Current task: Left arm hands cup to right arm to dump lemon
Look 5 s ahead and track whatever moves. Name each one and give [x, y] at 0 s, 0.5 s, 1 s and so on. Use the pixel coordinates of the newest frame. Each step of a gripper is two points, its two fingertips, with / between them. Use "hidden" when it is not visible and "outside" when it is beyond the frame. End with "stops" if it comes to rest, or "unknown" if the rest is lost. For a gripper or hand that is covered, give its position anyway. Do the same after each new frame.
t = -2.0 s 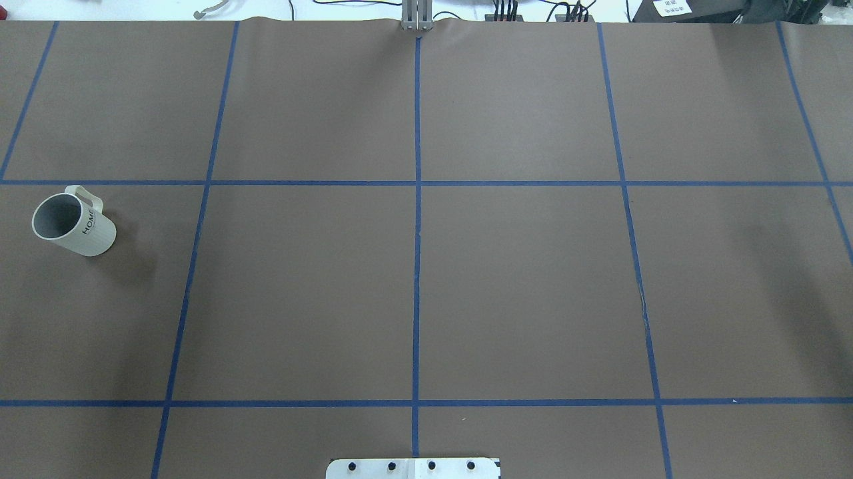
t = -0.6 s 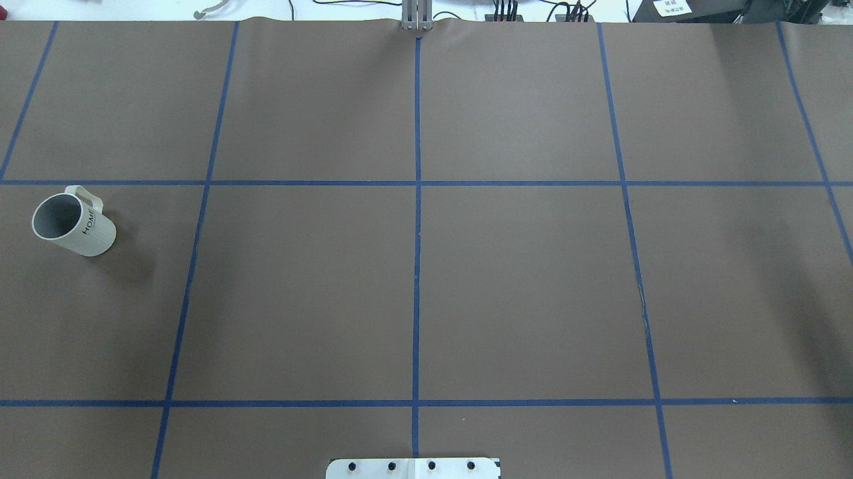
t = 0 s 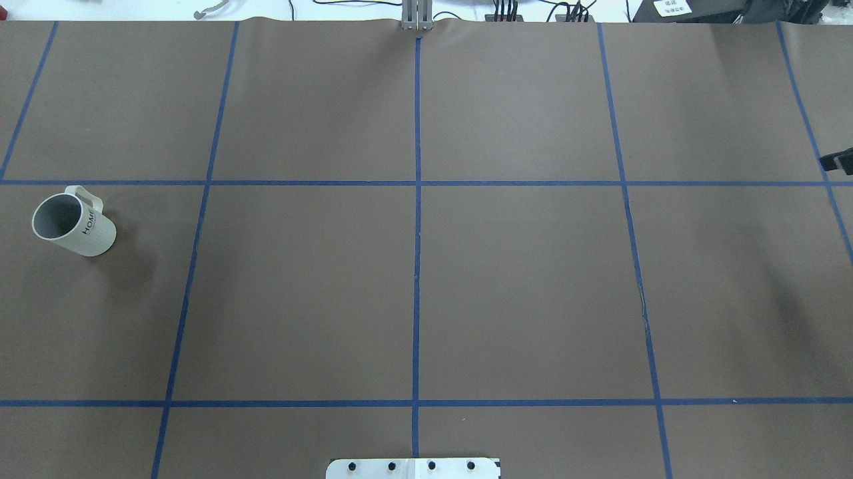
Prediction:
white mug: [75, 222] [75, 222] [75, 222] [75, 222] [77, 221] [88, 211] [136, 158] [194, 87] [264, 32] [316, 60] [367, 95]
robot's left gripper: outside outside/[19, 183] [0, 194]/[48, 202] [21, 202]/[54, 209] [42, 207]/[54, 210] [55, 202]/[56, 202] [106, 148]/[108, 148] [175, 69]/[176, 68] [227, 36]/[229, 35] [279, 66]/[280, 65] [327, 99]/[329, 97]
robot's right gripper: [766, 165]/[806, 141] [722, 171]/[761, 149] [709, 175]/[748, 152] [706, 177]/[746, 153] [704, 176]/[745, 152] [696, 170]/[736, 145] [658, 147]/[696, 119] [581, 130]/[621, 95] [479, 120]/[525, 81] [414, 155]/[456, 105] [381, 156]/[421, 105]

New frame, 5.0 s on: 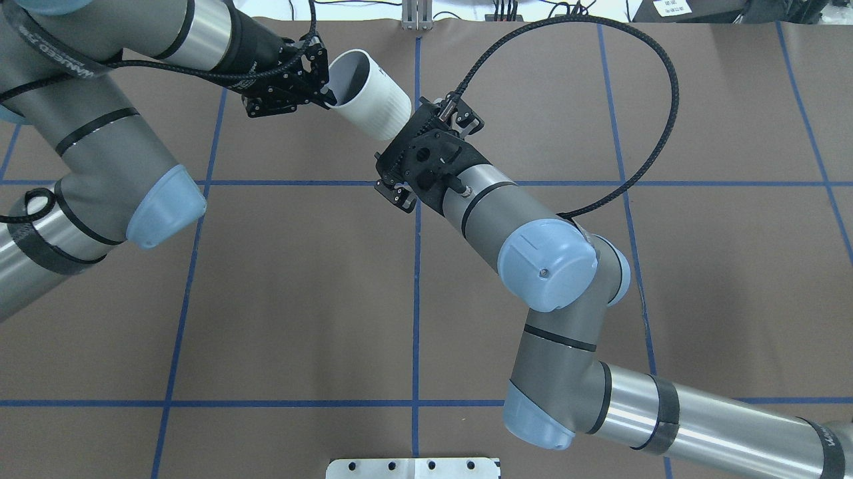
white mug: [369, 96] [388, 112] [399, 122] [403, 128] [407, 135] [411, 141] [426, 145] [461, 131] [509, 103] [585, 102] [695, 126]
robot's left gripper: [328, 100]/[330, 98] [349, 118]/[350, 117] [359, 127]/[361, 125] [361, 130]/[362, 129] [362, 137]/[364, 136] [348, 143]/[371, 127] [270, 112]/[320, 74] [190, 110]/[237, 88] [113, 107]/[164, 109] [39, 108]/[91, 127] [5, 114]/[57, 134]
robot's right gripper: [380, 155]/[421, 105] [379, 152]/[421, 102] [381, 153]/[423, 103] [382, 152]/[423, 102] [382, 152]/[423, 104] [394, 164]/[431, 121] [407, 169]/[447, 131] [436, 157]/[480, 130] [483, 133]/[528, 111] [572, 131]/[620, 118] [678, 151]/[731, 148]

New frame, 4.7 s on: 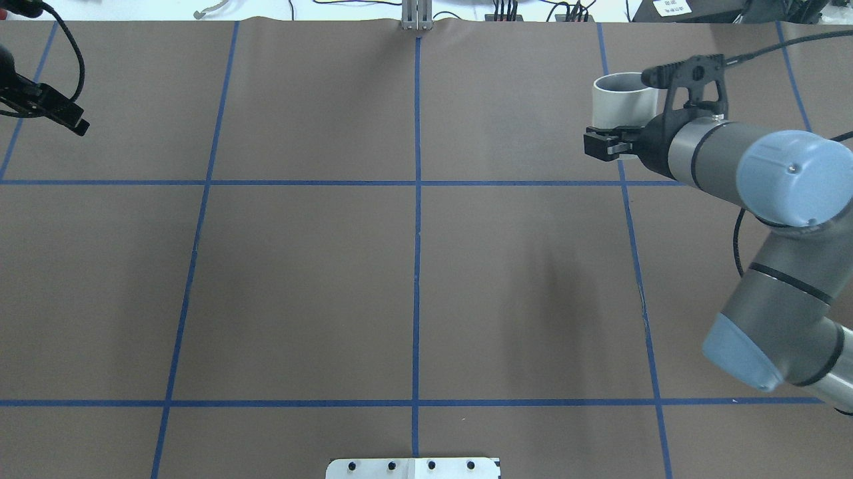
white mug: [624, 108] [757, 142] [840, 178] hidden hidden hidden hidden hidden hidden hidden hidden
robot's left gripper: [17, 110]/[70, 130] [5, 116]/[57, 136] [3, 120]/[55, 140] [4, 118]/[56, 138] [7, 115]/[59, 136] stops
robot's right gripper: [619, 141]/[669, 133] [721, 160]/[772, 161] [815, 173]/outside outside outside outside outside outside outside outside outside

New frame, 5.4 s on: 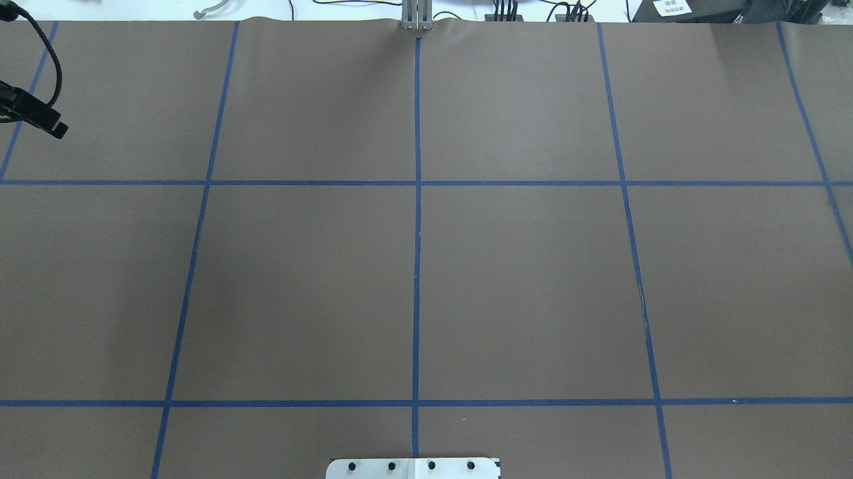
white mug: hidden hidden hidden hidden hidden hidden hidden hidden hidden [816, 54] [716, 48]
robot's left gripper: [9, 110]/[61, 132] [9, 110]/[61, 132] [9, 111]/[60, 132] [9, 111]/[60, 133] [8, 112]/[60, 134] [8, 114]/[59, 136] [9, 115]/[60, 136] [23, 100]/[73, 123] [69, 92]/[117, 115] [128, 92]/[182, 92] [235, 104]/[289, 81]
robot's right gripper: outside outside outside outside outside outside outside outside outside [781, 76]/[817, 53] [677, 65]/[716, 44]

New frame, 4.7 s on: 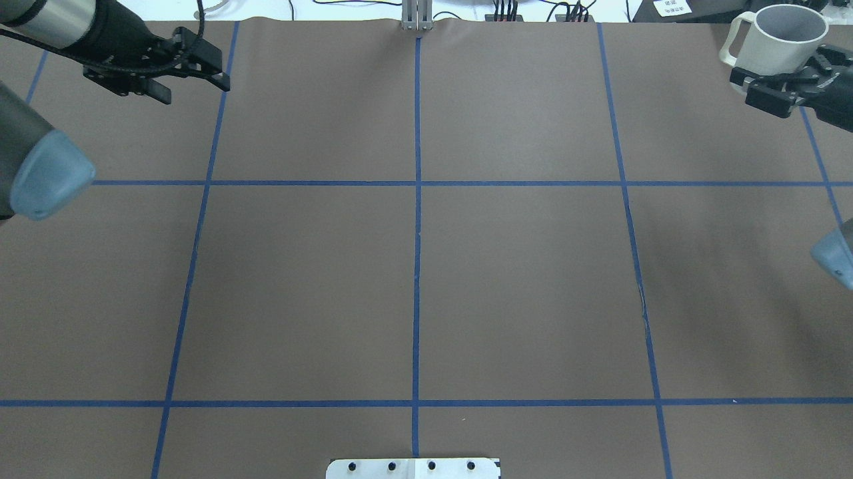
white mug: [774, 48] [665, 49] [562, 53] [477, 65] [435, 82] [426, 91] [423, 94] [421, 96] stops
robot's left gripper: [174, 96]/[228, 85] [266, 105]/[320, 75] [297, 103]/[350, 67] [308, 104]/[359, 65] [323, 94]/[369, 50] [350, 98]/[384, 66] [374, 113]/[395, 95] [379, 119]/[399, 101] stops
robot's right gripper: [731, 72]/[768, 51] [629, 61]/[671, 37] [533, 77]/[576, 46] [458, 88]/[501, 57] [421, 104]/[466, 76] [413, 111]/[457, 83] [409, 114]/[454, 87] [406, 116]/[451, 89] [404, 121]/[449, 94] stops

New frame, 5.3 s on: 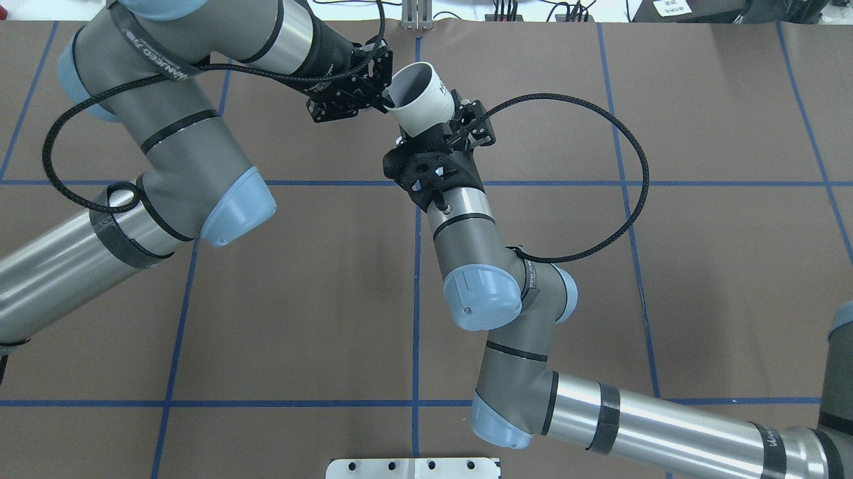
white mug: [424, 102] [424, 100] [425, 100] [421, 95] [398, 85] [355, 82] [291, 92] [219, 108] [132, 154] [65, 196] [37, 221]
robot's left gripper: [385, 105]/[388, 103] [385, 102]/[388, 100] [385, 101]/[387, 99] [380, 98]/[382, 96] [362, 84]/[364, 82] [319, 75]/[321, 74] [268, 83]/[270, 82] [185, 91]/[187, 91] [88, 133]/[91, 133] [24, 180]/[27, 180] outside/[2, 207]
robot's right gripper: [405, 124]/[451, 96] [406, 131]/[457, 101] [406, 148]/[456, 120] [408, 170]/[465, 142] [412, 172]/[472, 144] [431, 132]/[490, 104] [463, 76]/[519, 40] [518, 40]/outside [569, 20]/outside [634, 5]/outside outside

